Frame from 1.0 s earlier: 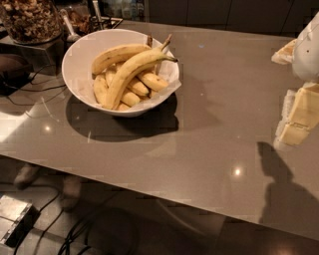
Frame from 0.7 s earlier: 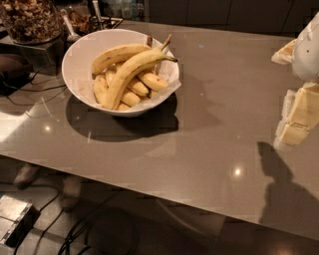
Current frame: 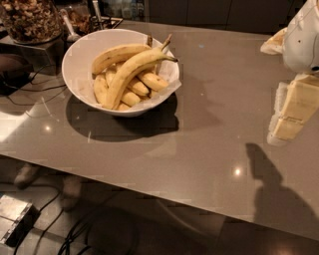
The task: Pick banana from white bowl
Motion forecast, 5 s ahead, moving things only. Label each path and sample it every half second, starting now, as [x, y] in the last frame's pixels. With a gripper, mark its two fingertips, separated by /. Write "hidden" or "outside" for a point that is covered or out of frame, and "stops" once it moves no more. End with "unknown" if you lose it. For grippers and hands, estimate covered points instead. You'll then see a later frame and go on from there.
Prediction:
robot gripper: [275, 142]/[262, 50] [263, 139]/[243, 44] [258, 135]/[239, 39] [237, 127]/[215, 33] [216, 119]/[191, 26] [196, 109]/[168, 20] [176, 98]/[147, 17] [165, 93]/[137, 21] [158, 89]/[133, 26] [150, 88]/[126, 31] [146, 88]/[122, 34]

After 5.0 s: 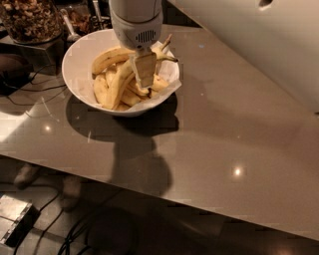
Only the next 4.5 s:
long yellow banana: [133, 73] [133, 73] [133, 73] [133, 73] [133, 73] [133, 73] [134, 74] [136, 75] [142, 77] [145, 79]
robot gripper: [146, 88]/[122, 34] [142, 88]/[119, 37] [141, 88]/[118, 40] [141, 90]/[117, 42] [142, 94]/[117, 46] [135, 85]/[121, 59] [134, 84]/[125, 66] [135, 84]/[127, 67] [141, 84]/[135, 68] [145, 86]/[138, 68]

